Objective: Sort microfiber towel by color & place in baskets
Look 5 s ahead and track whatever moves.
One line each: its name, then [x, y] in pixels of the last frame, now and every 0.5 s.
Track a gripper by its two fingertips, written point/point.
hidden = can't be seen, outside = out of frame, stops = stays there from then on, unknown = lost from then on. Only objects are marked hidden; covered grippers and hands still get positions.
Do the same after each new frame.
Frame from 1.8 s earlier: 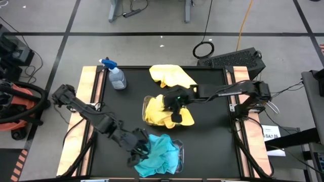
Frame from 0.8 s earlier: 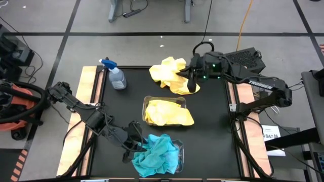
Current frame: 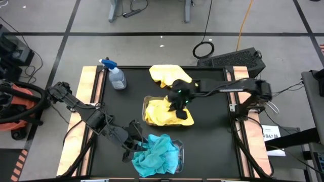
yellow microfiber towel: [171, 104] [170, 110] [169, 110] [169, 110] stops
yellow microfiber towel: [174, 79] [174, 79] [174, 79] [174, 79] [174, 79] [174, 79] [176, 82] [181, 91] [189, 114] [177, 117] [167, 116]
robot's right gripper: [169, 109]/[169, 109] [173, 119]/[173, 115] [178, 103]/[178, 93] [175, 84]/[179, 78] [175, 86]/[180, 80] [179, 89]/[181, 86] [178, 84]/[178, 84] [187, 85]/[187, 85] [195, 108]/[195, 107] [180, 116]/[180, 116] [162, 111]/[162, 111]

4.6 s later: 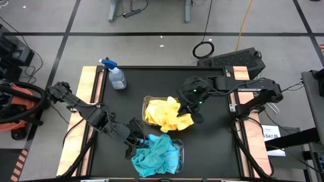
yellow microfiber towel: [175, 117] [166, 116] [166, 115] [166, 114] stops
robot's left gripper: [149, 140]/[149, 147] [149, 140]/[149, 147] [149, 139]/[149, 146] [149, 140]/[149, 146] [150, 138]/[150, 145] [151, 136]/[151, 143] [151, 136]/[151, 143] [151, 136]/[151, 143] [153, 132]/[153, 139] [153, 124]/[153, 131] [150, 111]/[151, 118]
robot's right gripper: [178, 115]/[178, 115] [161, 112]/[161, 112] [157, 113]/[157, 113] [157, 116]/[157, 114] [161, 110]/[161, 103] [180, 118]/[178, 111] [182, 120]/[180, 114] [179, 122]/[178, 119] [176, 116]/[174, 112] [184, 113]/[182, 107] [199, 101]/[198, 95]

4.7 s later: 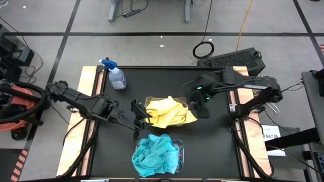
robot's left gripper: [153, 119]/[154, 126] [147, 106]/[148, 113] [136, 101]/[138, 107] [131, 100]/[133, 105] [131, 103]/[132, 107] [131, 106]/[132, 110] stops
robot's right gripper: [188, 110]/[187, 105] [208, 97]/[207, 91] [216, 98]/[216, 92] [211, 103]/[210, 99] [210, 102]/[210, 99] [204, 105]/[204, 102] [204, 107]/[204, 104] stops

